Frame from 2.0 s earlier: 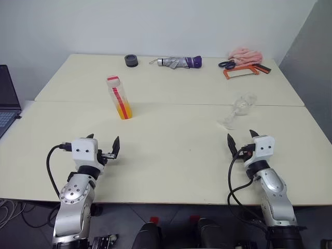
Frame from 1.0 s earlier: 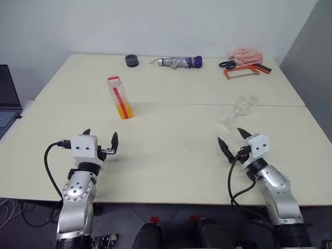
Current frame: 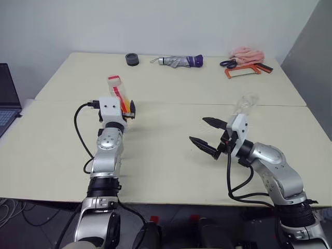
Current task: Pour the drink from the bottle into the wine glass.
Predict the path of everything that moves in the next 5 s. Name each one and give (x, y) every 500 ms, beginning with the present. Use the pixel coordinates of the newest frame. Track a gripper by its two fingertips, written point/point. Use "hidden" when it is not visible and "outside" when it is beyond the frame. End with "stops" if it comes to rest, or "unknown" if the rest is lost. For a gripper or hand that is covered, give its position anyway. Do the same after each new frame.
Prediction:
clear bottle of orange drink: (120, 99) (120, 99) (120, 99) (120, 99) (120, 99) (123, 98) (171, 112) (190, 137) (191, 136) (187, 136) (188, 132)
bottle cap with red stripe: (114, 81) (114, 81) (114, 81) hidden hidden (118, 80) (169, 94) (193, 121) (194, 122) (189, 121) (190, 116)
left gripper: (108, 101)/(132, 100) (107, 94)/(131, 92) (106, 88)/(130, 87) (106, 86)/(130, 84) (105, 86)/(129, 84) (113, 86)/(127, 85) (167, 98)/(182, 103) (199, 124)/(203, 139) (199, 123)/(204, 138) (196, 123)/(200, 137) (195, 118)/(200, 132)
right gripper: (189, 136)/(202, 119) (187, 133)/(199, 114) (182, 134)/(193, 113) (182, 134)/(193, 113) (182, 134)/(193, 113) (182, 134)/(193, 113) (197, 137)/(211, 115) (181, 129)/(197, 107) (181, 126)/(192, 110) (178, 128)/(180, 114) (179, 122)/(193, 101)

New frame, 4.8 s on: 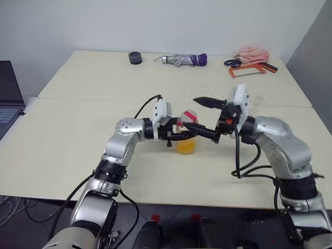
clear bottle of orange drink: (187, 134) (190, 130) (187, 130) (184, 130) (183, 128) (184, 126) (183, 127) (183, 128) (183, 129) (182, 129) (180, 129)
bottle cap with red stripe: (189, 117) (192, 114) (189, 113) (185, 112) (184, 110) (186, 110) (185, 112) (185, 112) (185, 111) (184, 111) (182, 112)
left gripper: (193, 120)/(198, 134) (197, 115)/(203, 128) (194, 115)/(199, 129) (191, 115)/(196, 129) (190, 113)/(196, 127) (191, 112)/(197, 125) (190, 114)/(195, 128) (191, 115)/(196, 129) (191, 115)/(196, 129) (191, 115)/(195, 130) (188, 117)/(193, 131)
right gripper: (182, 123)/(193, 100) (174, 120)/(192, 102) (178, 123)/(192, 104) (182, 126)/(193, 107) (178, 122)/(192, 105) (175, 113)/(193, 100) (176, 113)/(188, 102) (183, 115)/(193, 99) (190, 117)/(202, 95) (180, 116)/(196, 93) (177, 123)/(191, 100)

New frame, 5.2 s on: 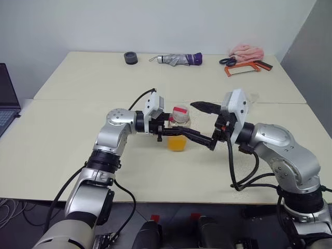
clear bottle of orange drink: (178, 130) (178, 129) (178, 129) (178, 129) (178, 129) (178, 129) (178, 129) (178, 128) (176, 127) (154, 106) (129, 98)
bottle cap with red stripe: (181, 113) (180, 113) (180, 112) (180, 112) (180, 112) (180, 111) (183, 108) (202, 96) (237, 139) (242, 149) hidden
left gripper: (187, 117)/(191, 132) (187, 117)/(191, 131) (187, 116)/(191, 130) (187, 116)/(191, 130) (187, 116)/(191, 130) (187, 116)/(191, 130) (187, 116)/(191, 130) (186, 116)/(191, 129) (184, 115)/(189, 127) (154, 93)/(166, 101) (123, 85)/(141, 90)
right gripper: (177, 128)/(190, 104) (170, 117)/(186, 93) (172, 115)/(189, 92) (175, 117)/(191, 95) (174, 117)/(189, 96) (173, 116)/(185, 99) (177, 112)/(186, 100) (194, 100)/(205, 90) (229, 140)/(240, 134) (229, 144)/(243, 131) (190, 133)/(203, 114)

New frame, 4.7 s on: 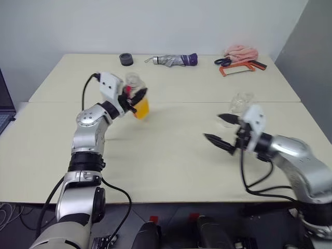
clear bottle of orange drink: (137, 96) (124, 99) (111, 101) (109, 101) (111, 101) (108, 102) (105, 102) stops
clear wine glass: (235, 108) (237, 109) (239, 109) (240, 109) (240, 109) (238, 109) (237, 108) (233, 105) (225, 98) (222, 97) (221, 104)
left gripper: (132, 83)/(147, 88) (117, 87)/(136, 91) (101, 91)/(125, 93) (95, 109)/(120, 112) (118, 122)/(138, 131) (152, 125)/(164, 143) (166, 126)/(174, 148) (167, 127)/(174, 149) (163, 127)/(171, 148) (161, 127)/(169, 147) (154, 124)/(165, 142)
right gripper: (203, 134)/(217, 115) (181, 133)/(193, 114) (158, 132)/(170, 112) (164, 141)/(175, 122) (200, 124)/(207, 115) (228, 110)/(236, 115) (229, 108)/(240, 118) (226, 107)/(233, 114) (220, 106)/(224, 108) (217, 108)/(221, 107) (213, 115)/(218, 113)

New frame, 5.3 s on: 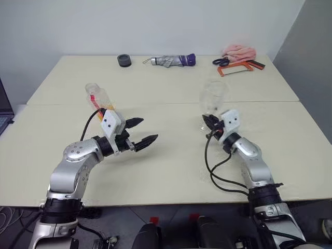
clear bottle of orange drink: (101, 104) (103, 104) (105, 103) (105, 103) (105, 103) (107, 103) (110, 102) (110, 102) (110, 102) (111, 102) (123, 94)
clear wine glass: (213, 105) (189, 106) (175, 106) (176, 106) (177, 106) (179, 106) stops
left gripper: (144, 119)/(158, 135) (134, 118)/(150, 133) (127, 115)/(145, 130) (128, 113)/(146, 129) (128, 112)/(146, 128) (98, 129)/(121, 134) (88, 115)/(112, 118) (93, 104)/(116, 108) (95, 95)/(119, 100) (100, 92)/(121, 96) (116, 86)/(130, 91)
right gripper: (202, 115)/(209, 114) (183, 117)/(189, 115) (171, 119)/(178, 115) (170, 126)/(180, 117) (169, 132)/(182, 118) (185, 150)/(195, 130) (177, 151)/(187, 128) (174, 151)/(184, 127) (172, 149)/(182, 123) (170, 146)/(181, 121) (174, 137)/(187, 114)

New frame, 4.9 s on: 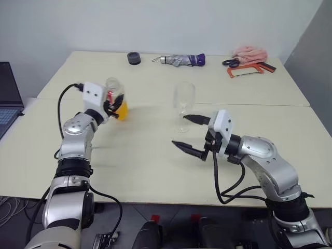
clear bottle of orange drink: (117, 99) (146, 75) (153, 73) (161, 71) (164, 67) (164, 62) (165, 58) (164, 56) (163, 55) (163, 54) (162, 53)
left gripper: (109, 90)/(123, 94) (144, 67)/(157, 77) (156, 64)/(163, 78) (168, 61)/(170, 79) (173, 57)/(172, 77) (174, 53)/(170, 72) (174, 50)/(169, 70) (173, 47)/(168, 66) (173, 47)/(167, 66) (172, 46)/(166, 65) (172, 44)/(165, 63)
right gripper: (172, 141)/(183, 117) (183, 123)/(200, 104) (186, 122)/(205, 105) (189, 122)/(209, 106) (189, 121)/(209, 105) (187, 123)/(207, 107) stops

